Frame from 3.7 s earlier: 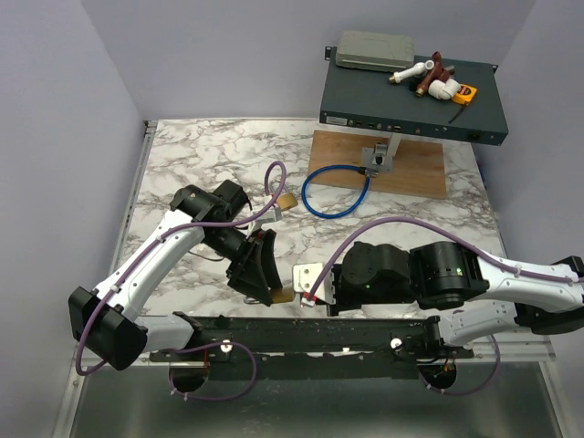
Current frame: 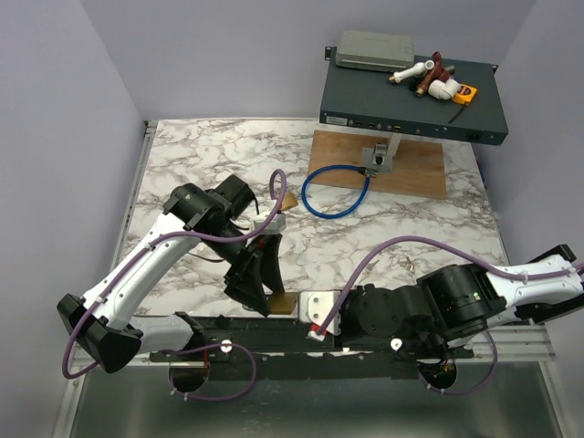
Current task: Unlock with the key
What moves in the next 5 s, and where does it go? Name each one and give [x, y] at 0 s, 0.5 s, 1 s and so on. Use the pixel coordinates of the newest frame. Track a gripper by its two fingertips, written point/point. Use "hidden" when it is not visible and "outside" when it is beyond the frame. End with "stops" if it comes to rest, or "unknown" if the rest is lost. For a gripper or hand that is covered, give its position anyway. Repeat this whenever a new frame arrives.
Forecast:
large brass padlock: [274, 304] [273, 306] [273, 304] [274, 285] [275, 271] [275, 261] [274, 230] [269, 184] [264, 180] [271, 233] [281, 275]
small silver key with ring: hidden hidden hidden hidden hidden [313, 278] [318, 265] [326, 241] [327, 233] [329, 237] [335, 237]
robot's left gripper: [284, 297]/[271, 312] [283, 301]/[270, 318] [282, 297]/[270, 315] [286, 281]/[274, 296] [282, 268]/[273, 282] [277, 273]/[270, 285] [286, 231]/[277, 245] [274, 171]/[269, 189] [253, 116]/[256, 127] [284, 227]/[277, 237] [287, 260]/[277, 274]
robot's right gripper: [311, 309]/[311, 309] [310, 310]/[310, 310] [308, 312]/[308, 312] [294, 315]/[294, 315] [311, 298]/[311, 298] [312, 284]/[312, 284] [329, 262]/[329, 262] [337, 245]/[337, 245] [333, 234]/[333, 234] [354, 235]/[354, 235] [332, 241]/[332, 241]

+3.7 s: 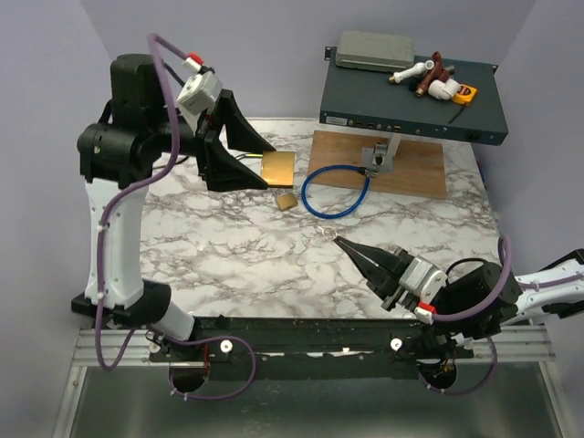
large brass padlock: [267, 169] [266, 198] [274, 251] [286, 278] [301, 288] [311, 291] [317, 289] [321, 289] [323, 291] [324, 280] [323, 255]
small silver key with ring: [328, 234] [328, 235] [330, 238] [340, 232] [356, 220] [368, 214] [377, 212] [378, 213] [375, 215] [377, 212] [382, 205]
robot's left gripper: [273, 153]/[267, 180] [264, 162]/[264, 164] [285, 253]/[273, 267] [292, 252]/[287, 265] [303, 269]/[306, 287] [316, 276]/[318, 296] [318, 278]/[320, 298] [321, 279]/[323, 300] [322, 275]/[325, 304] [327, 279]/[329, 300] [323, 278]/[326, 297]
robot's right gripper: [336, 238]/[336, 238] [343, 232]/[343, 232] [348, 241]/[348, 241] [342, 230]/[342, 230] [363, 222]/[363, 222] [380, 214]/[380, 214] [388, 214]/[388, 214] [382, 219]/[382, 219] stops

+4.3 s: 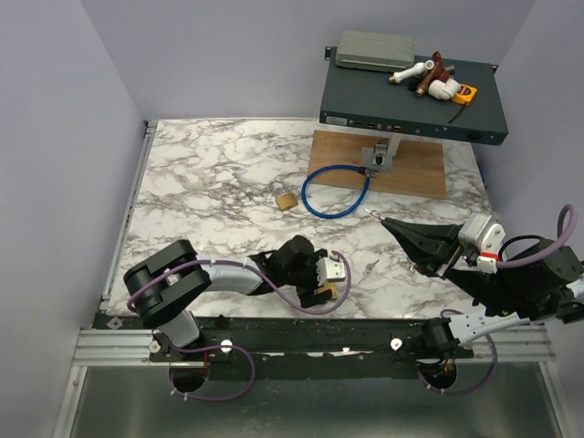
large brass padlock: [324, 292] [323, 267] [319, 246] [286, 247] [269, 247] [270, 254] [285, 262] [289, 255] stops
small silver key with ring: [375, 215] [380, 209] [377, 196] [324, 145] [333, 118] [345, 213] [339, 244] [334, 250] [331, 248] [327, 248] [324, 248]
robot's left gripper: [324, 276]/[327, 302] [328, 281]/[330, 300] [327, 216]/[332, 233] [297, 231]/[291, 248] [280, 236]/[275, 252] [282, 240]/[275, 254] [299, 256]/[290, 267] [303, 250]/[295, 259] stops
robot's right gripper: [382, 219]/[382, 219] [383, 218]/[383, 218] [392, 204]/[392, 204] [325, 162]/[325, 162] [339, 115]/[339, 115] [350, 218]/[350, 218] [342, 243]/[342, 243] [338, 249]/[338, 249] [334, 247]/[334, 247] [329, 247]/[329, 247] [327, 248]/[327, 248]

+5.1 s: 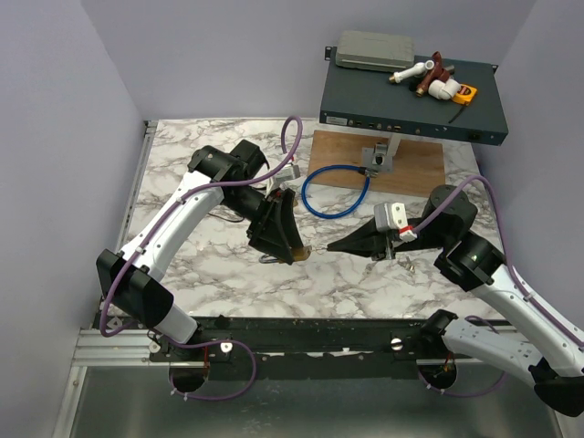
small silver key with ring: [324, 248] [325, 249] [324, 250] [322, 252] [321, 252] [320, 252] [317, 255] [312, 263] [317, 264] [322, 254] [323, 252]
robot's right gripper: [327, 248]/[327, 248] [329, 248]/[329, 248] [328, 249]/[328, 249] [327, 251]/[327, 251] [326, 251]/[326, 251] [325, 251]/[325, 251] [322, 255]/[322, 255] [313, 264]/[313, 264] [325, 262]/[325, 262] [331, 255]/[331, 255] [338, 249]/[338, 249]

